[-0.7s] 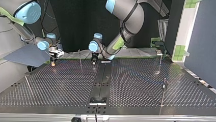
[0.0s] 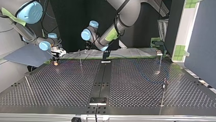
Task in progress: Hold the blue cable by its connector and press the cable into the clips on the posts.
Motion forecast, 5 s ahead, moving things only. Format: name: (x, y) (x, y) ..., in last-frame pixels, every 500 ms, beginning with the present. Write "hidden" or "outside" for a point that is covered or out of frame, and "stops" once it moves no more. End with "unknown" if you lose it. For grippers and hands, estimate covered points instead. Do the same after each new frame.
robot's left gripper: (87, 51) (84, 46) (81, 49) (82, 48) (82, 48) (83, 47) (81, 47) (85, 48) (88, 46) (91, 43) (94, 39)
robot's right gripper: (58, 63) (59, 63) (59, 63) (60, 63) (61, 63) (61, 63) (62, 63) (63, 62) stops

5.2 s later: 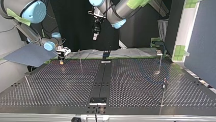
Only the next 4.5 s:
robot's left gripper: (95, 38) (95, 35) (101, 34) (108, 29) (113, 22) stops
robot's right gripper: (63, 62) (64, 61) (62, 61) (59, 65) stops

